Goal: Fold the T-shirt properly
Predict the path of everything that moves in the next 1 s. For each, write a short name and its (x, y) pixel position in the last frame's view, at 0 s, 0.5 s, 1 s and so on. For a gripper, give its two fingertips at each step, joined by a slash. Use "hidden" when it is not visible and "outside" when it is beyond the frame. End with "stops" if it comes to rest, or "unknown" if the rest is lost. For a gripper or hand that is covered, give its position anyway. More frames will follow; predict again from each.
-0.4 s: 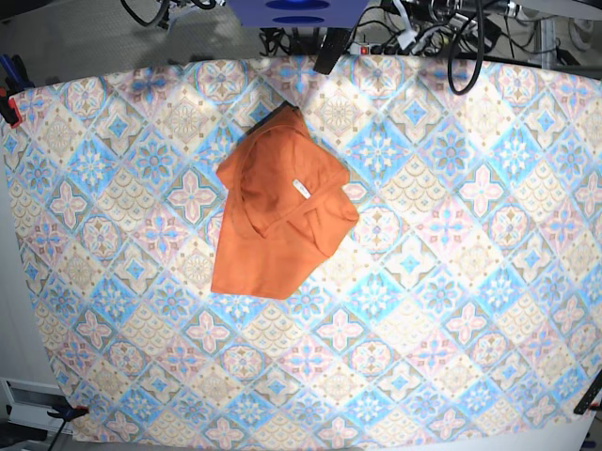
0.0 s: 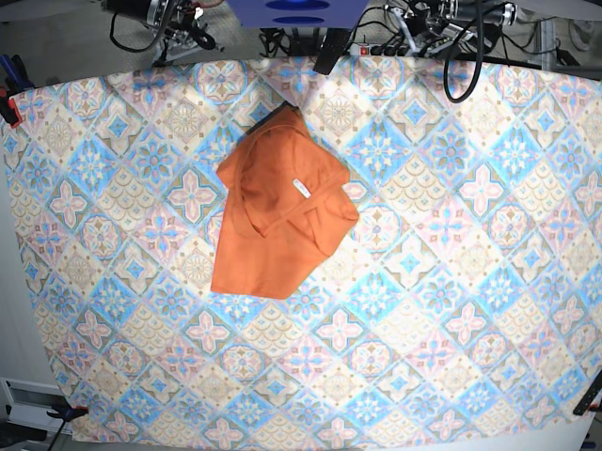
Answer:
robot's left gripper: (406, 24)/(404, 23) (407, 23)/(405, 22) (394, 23)/(392, 21)

